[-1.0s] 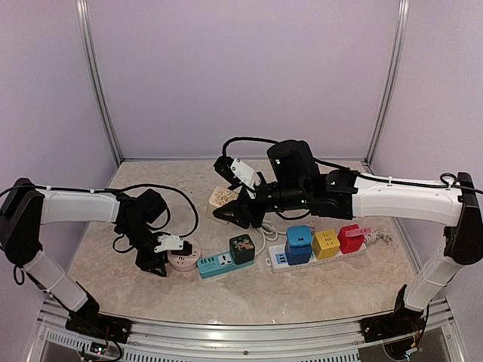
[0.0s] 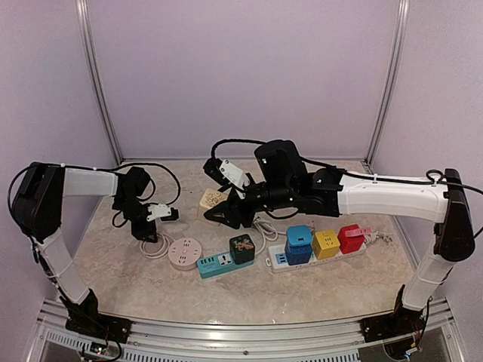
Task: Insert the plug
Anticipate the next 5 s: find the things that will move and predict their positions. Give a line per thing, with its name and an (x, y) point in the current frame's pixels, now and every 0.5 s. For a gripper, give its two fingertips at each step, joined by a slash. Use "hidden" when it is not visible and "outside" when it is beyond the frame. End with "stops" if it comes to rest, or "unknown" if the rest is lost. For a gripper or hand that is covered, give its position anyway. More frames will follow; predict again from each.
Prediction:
beige patterned cube plug: (213, 206) (203, 220) (194, 234) (184, 248) (185, 250) (188, 251) stops
robot's left gripper: (154, 231)/(155, 242) (145, 247)/(146, 262) (144, 221)/(149, 239) (146, 222)/(153, 240) (147, 222)/(153, 239) (147, 222)/(153, 239) (147, 222)/(153, 239) (147, 222)/(153, 239) (147, 220)/(154, 238) stops
robot's right gripper: (206, 215)/(214, 198) (178, 235)/(181, 217) (184, 259)/(179, 243) (186, 256)/(182, 240) (187, 259)/(183, 244) (191, 261)/(186, 246) (194, 261)/(189, 246) (195, 259)/(190, 243) (198, 262)/(192, 247) (199, 263)/(193, 248) (195, 260)/(190, 241)

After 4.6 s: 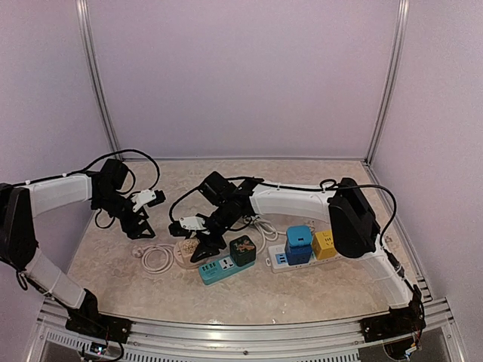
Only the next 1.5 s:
robot's left gripper: (146, 218)/(153, 236) (143, 218)/(151, 236) (132, 204)/(143, 220) (78, 192)/(99, 195)
robot's right gripper: (196, 261)/(191, 246) (199, 264)/(194, 237) (199, 199)/(210, 169) (354, 179)/(382, 183)

